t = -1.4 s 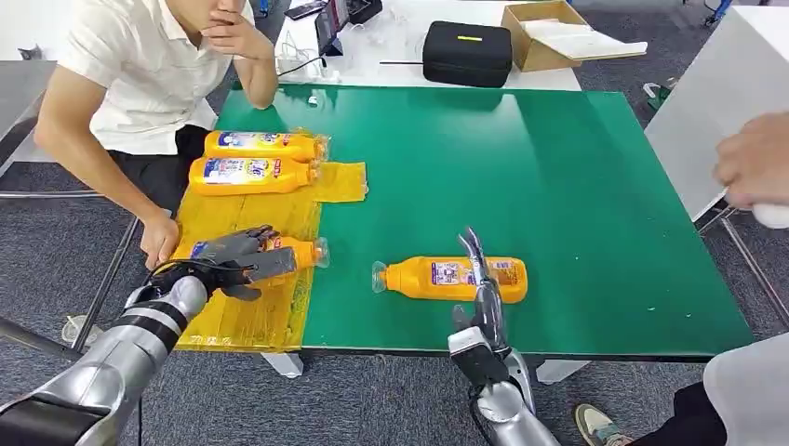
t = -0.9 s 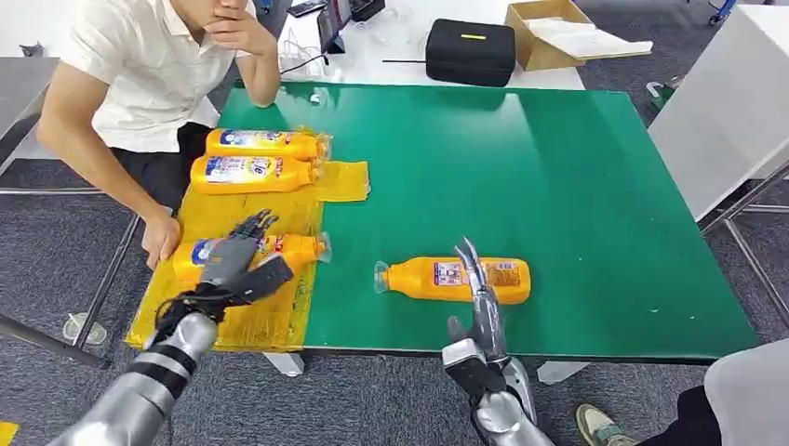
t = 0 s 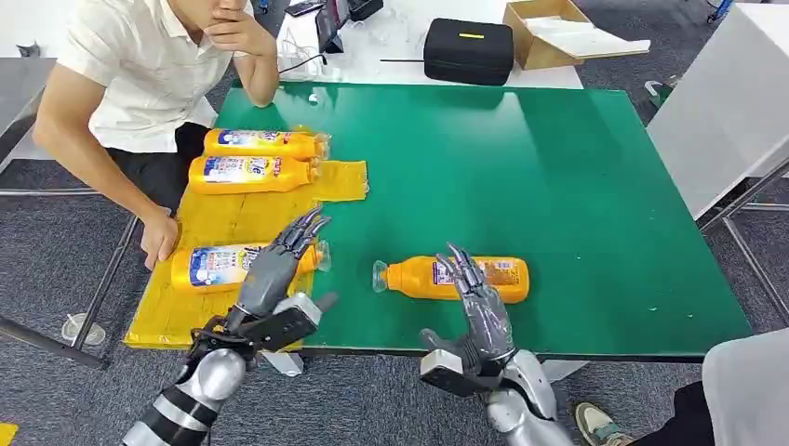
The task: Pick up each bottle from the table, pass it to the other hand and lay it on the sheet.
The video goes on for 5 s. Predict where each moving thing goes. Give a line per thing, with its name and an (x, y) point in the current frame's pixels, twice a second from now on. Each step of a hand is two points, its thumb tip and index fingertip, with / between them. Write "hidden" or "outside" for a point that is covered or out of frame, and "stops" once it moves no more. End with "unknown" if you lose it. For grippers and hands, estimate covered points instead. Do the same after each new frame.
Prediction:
orange detergent bottle: (247, 264) (247, 264) (247, 264) (247, 264) (247, 264) (247, 264) (245, 240) (242, 202) stops
orange detergent bottle: (455, 278) (455, 278) (455, 278) (456, 272) (457, 260) (460, 255) (445, 256) (414, 256) (380, 258) (362, 251) (329, 247)
left robot hand: (337, 296)/(330, 218) (394, 317)/(361, 232) (400, 311)/(360, 228) (399, 303)/(354, 221) (398, 297)/(351, 216) (402, 298)/(356, 216) (386, 295)/(344, 234) (375, 295)/(341, 259) (382, 292)/(341, 249) (393, 291)/(341, 241) (359, 275)/(306, 239)
right robot hand: (423, 333)/(448, 243) (461, 324)/(485, 247) (475, 314)/(490, 240) (482, 301)/(489, 237) (488, 291)/(489, 241) (496, 287)/(496, 243) (460, 305)/(477, 252) (424, 305)/(449, 248) (398, 307)/(414, 246) (386, 309)/(388, 240) (394, 326)/(409, 250)
human hand on the left: (175, 240)/(162, 261) (179, 239)/(164, 260) (179, 239)/(164, 260) (180, 240)/(165, 260) (181, 241)/(168, 261) (159, 261)/(133, 281) (247, 220)/(250, 253) (216, 219)/(213, 240) (172, 268)/(158, 282) (166, 265)/(154, 290) (167, 265)/(154, 290)
human hand on the right: (210, 27)/(212, 12) (211, 26)/(213, 9) (210, 28)/(211, 12) (211, 32)/(214, 17) (215, 37)/(218, 21) (216, 37)/(219, 20) (205, 28)/(207, 12) (203, 21)/(206, 4) (204, 22)/(209, 5) (203, 25)/(206, 9) (192, 27)/(185, 22)

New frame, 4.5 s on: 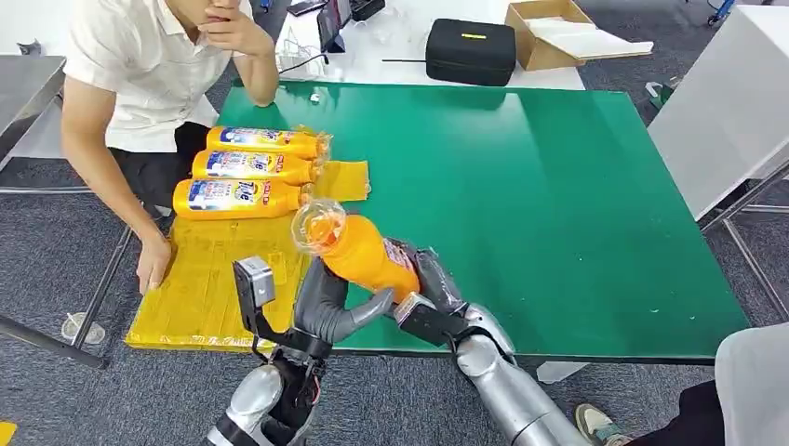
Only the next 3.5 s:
orange detergent bottle: (362, 251) (329, 247) (295, 243) (274, 241) (273, 242) (272, 243) (263, 248) (255, 254)
left robot hand: (393, 291)/(341, 241) (359, 275)/(306, 239) (325, 259)/(271, 236) (303, 253)/(258, 231) (298, 262)/(277, 223) (293, 270)/(296, 214) (287, 275)/(292, 219) (280, 281)/(288, 223)
right robot hand: (386, 309)/(388, 240) (394, 326)/(409, 250) (402, 342)/(430, 260) (410, 353)/(443, 263) (418, 353)/(444, 257) (427, 354)/(445, 250) (411, 349)/(442, 248) (396, 345)/(438, 246)
human hand on the right: (203, 25)/(206, 9) (192, 27)/(185, 22) (180, 29)/(163, 35) (175, 30)/(153, 42) (181, 29)/(160, 39) (186, 27)/(166, 36) (191, 28)/(174, 39) (196, 28)/(181, 42)

